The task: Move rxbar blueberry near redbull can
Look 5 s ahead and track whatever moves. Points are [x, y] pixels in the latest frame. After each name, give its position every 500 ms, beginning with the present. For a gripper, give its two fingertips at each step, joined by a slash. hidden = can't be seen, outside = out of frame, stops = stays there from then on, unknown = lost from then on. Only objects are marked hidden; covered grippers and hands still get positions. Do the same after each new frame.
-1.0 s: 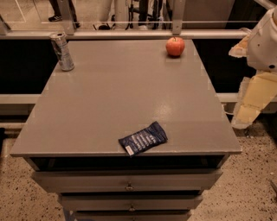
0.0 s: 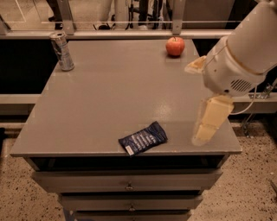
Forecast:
dark blue RXBAR blueberry bar: [143, 139] [143, 139] [143, 139] [143, 139] [143, 139] [142, 140] [142, 143] [146, 132] [154, 107] [146, 98] [138, 89]
robot gripper with yellow fingers: [186, 69]/[198, 142] [164, 83]/[177, 157] [145, 98]/[158, 172] [140, 104]/[150, 174] [136, 113]/[142, 168] [133, 125]/[135, 158] [131, 131]/[131, 155] [135, 118]/[133, 144] [142, 92]/[141, 118] [135, 85]/[133, 108] [128, 77]/[125, 98]

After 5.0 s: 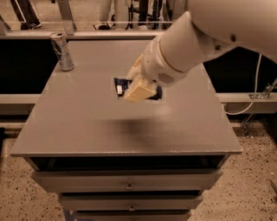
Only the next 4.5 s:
dark blue RXBAR blueberry bar: [138, 89] [108, 75] [94, 72] [89, 68] [90, 66] [89, 65] [87, 66] [88, 71] stops
robot gripper with yellow fingers: [128, 77]/[125, 98] [99, 65]/[95, 82] [86, 62]/[82, 78] [81, 59]/[77, 73] [83, 58]/[79, 71] [82, 58]/[78, 70] [79, 58]/[75, 70] [82, 49]/[73, 77] [86, 44]/[74, 81] [111, 36]/[95, 81]

